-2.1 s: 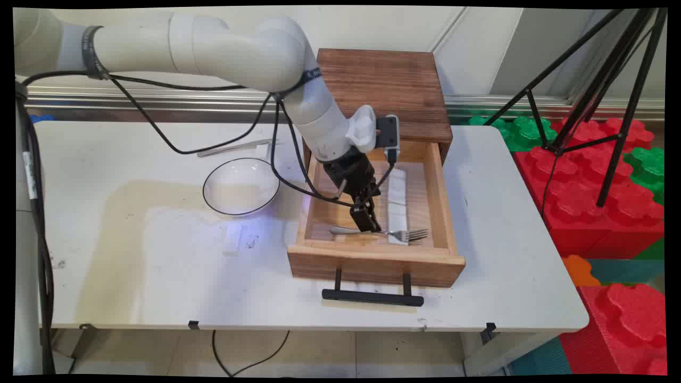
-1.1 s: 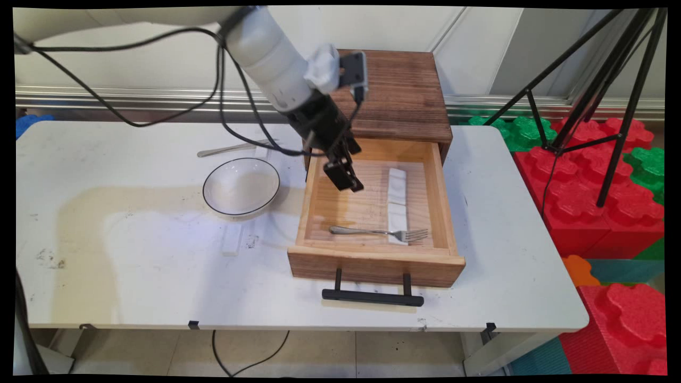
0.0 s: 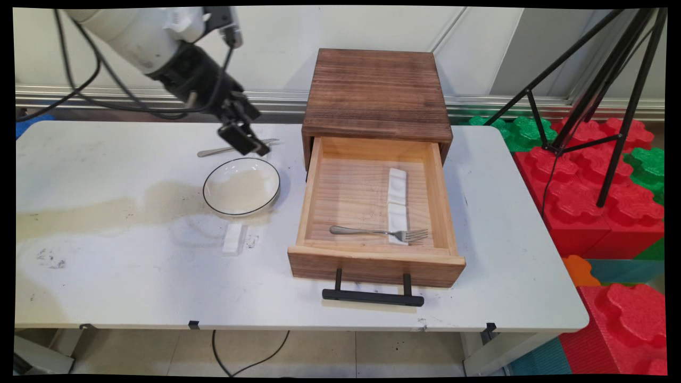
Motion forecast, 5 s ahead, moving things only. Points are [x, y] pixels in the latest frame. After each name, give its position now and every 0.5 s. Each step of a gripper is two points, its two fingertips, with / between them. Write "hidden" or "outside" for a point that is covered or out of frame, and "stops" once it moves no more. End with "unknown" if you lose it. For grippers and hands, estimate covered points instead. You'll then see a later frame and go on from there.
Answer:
black robot gripper: [265, 153]/[257, 116] [235, 157]/[228, 120] [205, 162]/[199, 124] [202, 149]/[195, 113] [206, 140]/[200, 106] [214, 134]/[209, 101] [222, 127]/[218, 96] [228, 136]/[226, 108] [235, 146]/[235, 120] [240, 151]/[240, 129] [244, 151]/[244, 137]

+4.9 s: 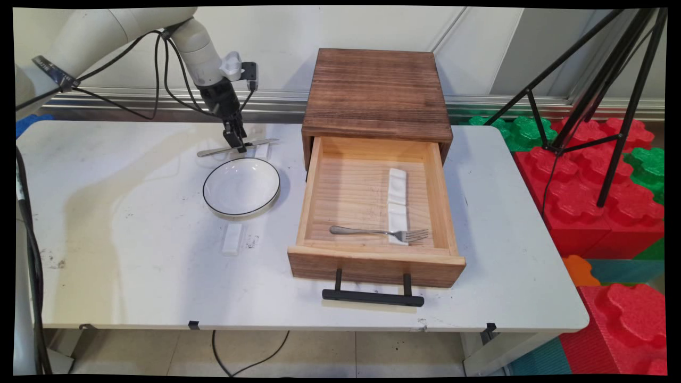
silver table knife: [238, 147] [238, 144] [237, 132] [238, 110] [251, 91] [279, 88] [310, 89] [346, 107] [376, 129] [380, 150] [381, 163]
black robot gripper: [244, 152]/[244, 135] [246, 147]/[246, 142] [245, 135]/[245, 128] [246, 112]/[245, 106] [258, 93]/[257, 87] [285, 91]/[284, 84] [316, 94]/[315, 86] [352, 112]/[351, 103] [381, 133]/[380, 125] [386, 155]/[385, 146] [385, 167]/[384, 160]

